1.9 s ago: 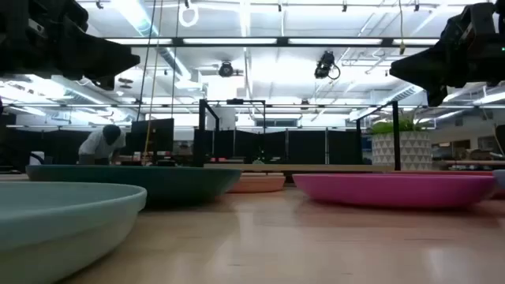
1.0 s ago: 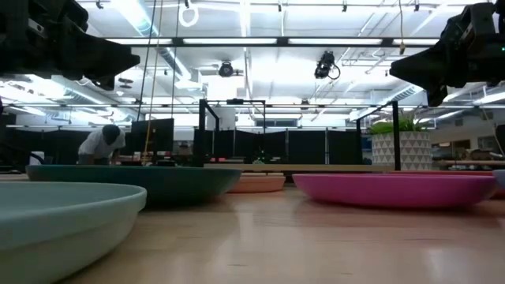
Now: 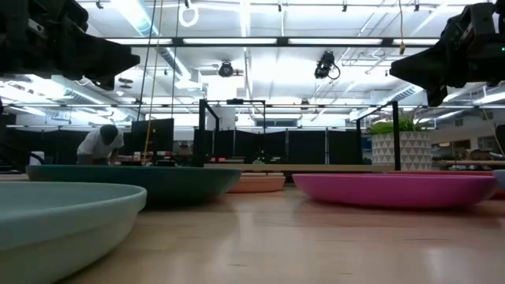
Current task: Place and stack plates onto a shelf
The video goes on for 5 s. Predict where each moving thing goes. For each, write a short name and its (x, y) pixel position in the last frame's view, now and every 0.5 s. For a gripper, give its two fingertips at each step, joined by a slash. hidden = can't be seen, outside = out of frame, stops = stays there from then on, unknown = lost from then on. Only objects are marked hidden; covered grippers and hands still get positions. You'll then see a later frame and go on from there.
robot's left gripper: (140, 61)/(132, 53) (140, 61)/(132, 53) (140, 61)/(132, 53) (141, 54)/(133, 44) (139, 36)/(126, 22) (140, 67)/(127, 55) (147, 94)/(137, 84) (194, 92)/(193, 76) (204, 146)/(211, 139) (196, 169)/(202, 170) (172, 187)/(173, 190)
robot's right gripper: (391, 67)/(389, 72) (391, 67)/(389, 72) (391, 67)/(389, 72) (390, 62)/(389, 67) (393, 37)/(391, 42) (380, 48)/(378, 51) (343, 58)/(342, 61) (342, 67)/(340, 69) (363, 90)/(360, 91) stops

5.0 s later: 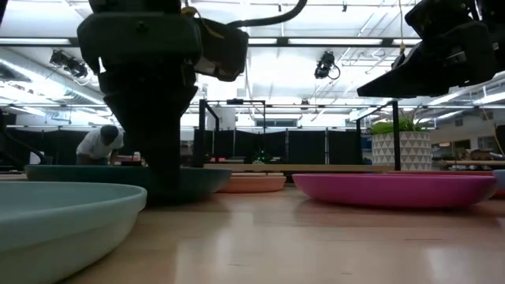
dark green plate: (129, 185) (150, 180) (204, 145) (257, 110) (271, 109) (259, 132) (246, 155) stops
robot's left gripper: (172, 187)/(173, 190) (157, 179)/(157, 179) (249, 22)/(250, 20) (280, 70)/(280, 70) (270, 122)/(270, 122) (251, 154)/(252, 155) (264, 103)/(266, 103) (180, 78)/(175, 70) (93, 74)/(80, 56) (103, 161)/(84, 160) (193, 150)/(182, 156)
robot's right gripper: (360, 93)/(358, 93) (360, 93)/(358, 93) (360, 91)/(358, 92) (366, 93)/(363, 94) (371, 93)/(368, 95) (372, 95)/(368, 96) (370, 92)/(367, 93) (366, 89)/(363, 90) (363, 85)/(360, 87) (363, 89)/(360, 91) (364, 90)/(361, 92)

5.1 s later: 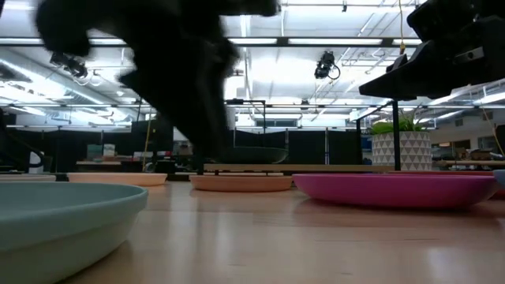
pink plate: (395, 190) (398, 189) (389, 188) (347, 177) (317, 161) (288, 145) (262, 133) (249, 142) (244, 146) stops
robot's left gripper: (233, 151)/(224, 159) (316, 180)/(310, 190) (323, 200)/(312, 211) (309, 172)/(308, 173) (267, 96)/(266, 96) (256, 113)/(256, 114) (265, 132)/(265, 132) (255, 135)/(255, 136) (262, 118)/(264, 120) (271, 149)/(274, 151) (259, 175)/(264, 181)
robot's right gripper: (363, 91)/(360, 92) (365, 95)/(361, 96) (364, 95)/(361, 96) (365, 96)/(361, 97) (365, 96)/(362, 98) (369, 94)/(365, 96) (380, 94)/(375, 96) (382, 99)/(378, 100) (382, 98)/(378, 99) (380, 95)/(376, 96) (380, 92)/(376, 93)

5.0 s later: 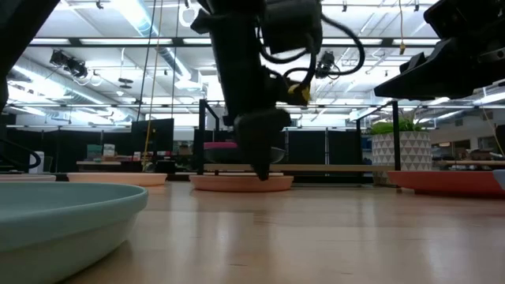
orange plate: (241, 183) (245, 184) (293, 121) (327, 103) (330, 121) (327, 134) (323, 138) (326, 151) (329, 159) stops
robot's left gripper: (259, 175)/(264, 181) (258, 187)/(258, 188) (309, 97)/(309, 97) (338, 93)/(339, 93) (344, 109)/(345, 109) (341, 124)/(342, 124) (336, 128)/(337, 128) (333, 127)/(338, 127) (270, 111)/(272, 109) (178, 110)/(172, 111) (127, 127)/(124, 129)
robot's right gripper: (380, 92)/(376, 93) (380, 93)/(376, 94) (380, 93)/(376, 94) (382, 93)/(377, 94) (404, 69)/(401, 69) (394, 72)/(392, 72) (387, 77)/(385, 76) (388, 79)/(386, 78) (392, 80)/(389, 79) (346, 120)/(346, 120) (325, 156)/(326, 155)

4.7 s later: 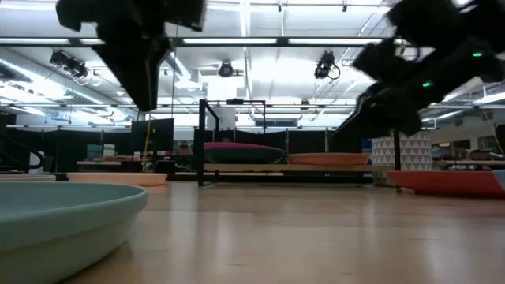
red plate: (461, 183) (461, 183) (461, 183) (461, 183) (461, 183) (461, 183) (449, 182) (380, 123) (327, 116) (281, 125) (243, 134)
robot's left gripper: (154, 111)/(149, 113) (112, 133)/(110, 135) (116, 131)/(114, 133) (186, 90)/(183, 92) (179, 104)/(175, 107) (180, 112)/(176, 113) (184, 108)/(182, 108) (194, 84)/(183, 82) (189, 57)/(180, 40) (131, 50)/(105, 18) (136, 49)/(116, 20)
robot's right gripper: (330, 145)/(330, 143) (331, 162)/(333, 160) (336, 166)/(338, 163) (371, 155)/(371, 154) (427, 159)/(425, 156) (459, 181)/(456, 178) (465, 185)/(464, 184) (416, 105)/(416, 105) (289, 94)/(289, 94) (263, 129)/(263, 129) (255, 130)/(254, 129)

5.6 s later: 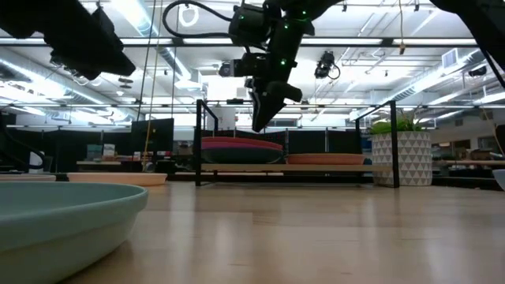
robot's left gripper: (131, 71)/(112, 49) (124, 139)/(122, 139) (121, 157)/(121, 165) (134, 165)/(132, 171) (131, 170)/(131, 175) (118, 183)/(118, 187) (139, 169)/(142, 169) (143, 168)/(146, 170) (141, 170)/(144, 174) (130, 180)/(132, 183) (149, 125)/(149, 124)
robot's right gripper: (258, 130)/(257, 129) (267, 109)/(265, 108) (322, 57)/(319, 59) (394, 50)/(389, 52) (429, 104)/(423, 105) (422, 115)/(415, 115) (391, 111)/(387, 110) (376, 107)/(373, 106) (378, 104)/(374, 102) (378, 104)/(374, 103) (380, 112)/(376, 111)

